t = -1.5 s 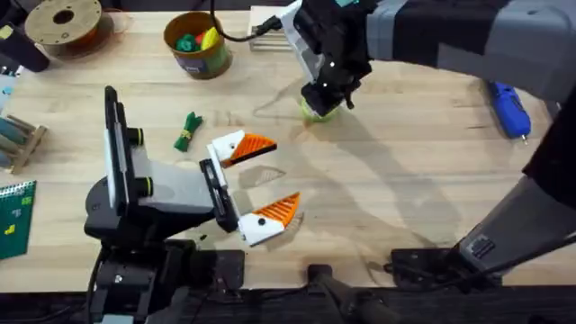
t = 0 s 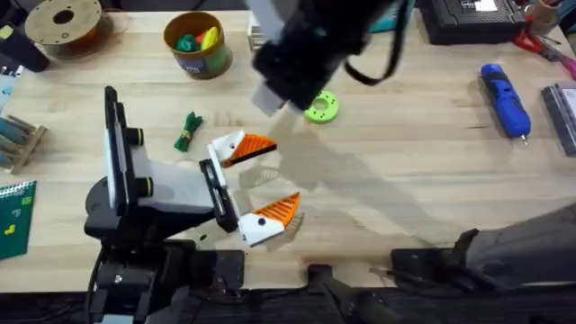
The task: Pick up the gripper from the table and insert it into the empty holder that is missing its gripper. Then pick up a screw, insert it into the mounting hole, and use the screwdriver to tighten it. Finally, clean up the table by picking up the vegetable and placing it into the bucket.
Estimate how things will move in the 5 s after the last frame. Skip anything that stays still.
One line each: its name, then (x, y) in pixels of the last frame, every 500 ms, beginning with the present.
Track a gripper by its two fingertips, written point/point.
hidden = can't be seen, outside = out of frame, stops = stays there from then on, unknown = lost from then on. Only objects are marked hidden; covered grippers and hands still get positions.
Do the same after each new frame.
right gripper: (270, 107)/(273, 109) (257, 119)/(259, 121) (243, 131)/(246, 133) (229, 143)/(232, 146) stops

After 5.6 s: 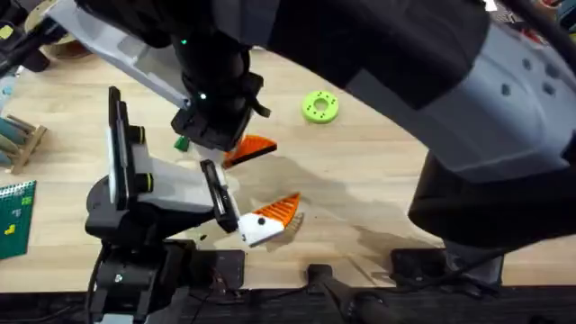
small black screw: hidden (232, 146) (232, 146) (232, 146) (232, 146) (232, 146) (234, 151) (242, 171) stops
left gripper: (277, 148)/(300, 193) (276, 146)/(300, 193) (276, 146)/(300, 193) (276, 146)/(300, 193) (276, 146)/(300, 193) (276, 146)/(300, 193) (279, 151)/(298, 187) (288, 167)/(289, 168) stops
right gripper: (231, 146)/(234, 148) (209, 147)/(212, 149) (220, 128)/(223, 131) (243, 130)/(246, 132) (294, 60)/(297, 63) (342, 33)/(345, 37) (392, 17)/(395, 22) (475, 21)/(476, 35) (514, 54)/(508, 76) (527, 57)/(506, 76) (529, 78)/(495, 94)

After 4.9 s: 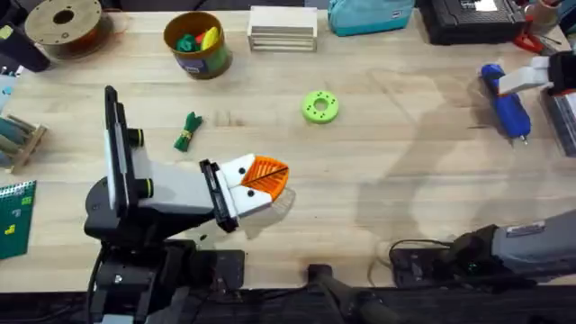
blue electric screwdriver: (506, 102) (506, 102) (506, 102) (506, 102) (506, 102) (506, 101) (508, 101) (544, 57) hidden hidden (533, 68)
right gripper: (531, 77)/(498, 95) (520, 81)/(482, 94) (511, 85)/(469, 93) (512, 86)/(471, 96) (516, 87)/(475, 98) (514, 87)/(479, 96) (508, 86)/(488, 92) (536, 41)/(518, 49) outside outside (520, 43)/(507, 52)

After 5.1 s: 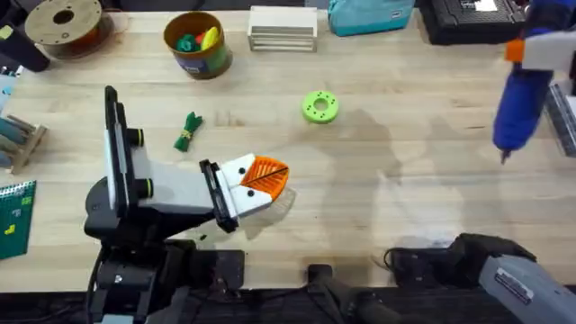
blue electric screwdriver: (533, 68) (488, 22) (447, 0) (468, 0) (482, 35) (439, 50) (358, 50) (290, 55) (248, 68) (231, 77) (215, 86)
right gripper: (520, 43)/(507, 52) (486, 0)/(474, 0) outside outside (495, 31)/(452, 65) (444, 29)/(409, 62) (359, 25)/(337, 57) (287, 28)/(273, 64) (241, 43)/(228, 85) (224, 53)/(213, 95) (207, 64)/(198, 105)

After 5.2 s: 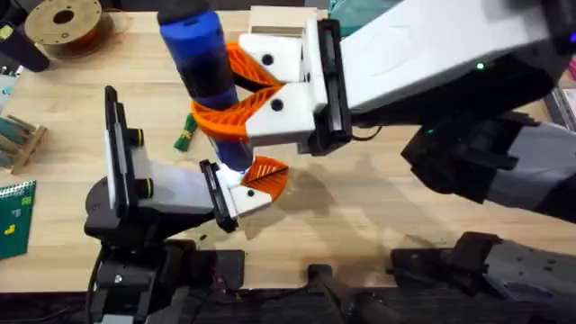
blue electric screwdriver: (208, 90) (207, 91) (207, 92) (204, 79) (214, 58) (264, 51) (329, 37) (394, 22) (392, 54) (391, 76) (390, 76)
right gripper: (200, 68)/(192, 109) (199, 70)/(191, 110) (198, 71)/(190, 111) (193, 54)/(183, 98) (199, 28)/(188, 69) (247, 28)/(239, 53) (315, 21)/(305, 40) (383, 14)/(371, 27) (387, 47)/(375, 62) (383, 69)/(374, 90) (388, 59)/(385, 81)

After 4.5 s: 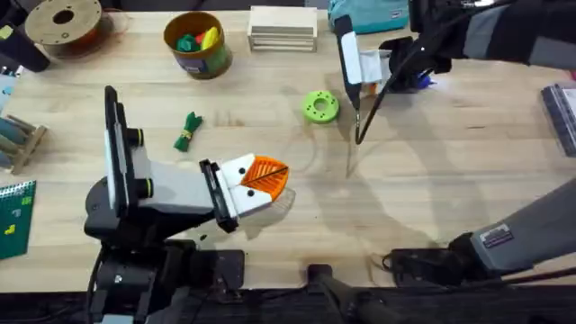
small black screw: (242, 171) (238, 161) (234, 152) (224, 142) (195, 130) (148, 116) hidden hidden hidden hidden hidden
left gripper: (288, 167)/(289, 168) (284, 158)/(294, 178) (279, 150)/(299, 188) (267, 137)/(296, 180) (239, 118)/(278, 143) (193, 102)/(247, 113) (166, 103)/(226, 120) (158, 112)/(213, 131) (156, 123)/(206, 139) (159, 126)/(208, 140) (164, 128)/(206, 140)
right gripper: (383, 69)/(374, 90) (388, 59)/(385, 81) (393, 49)/(396, 71) (397, 49)/(402, 71) (398, 61)/(400, 82) (398, 62)/(401, 83) stops

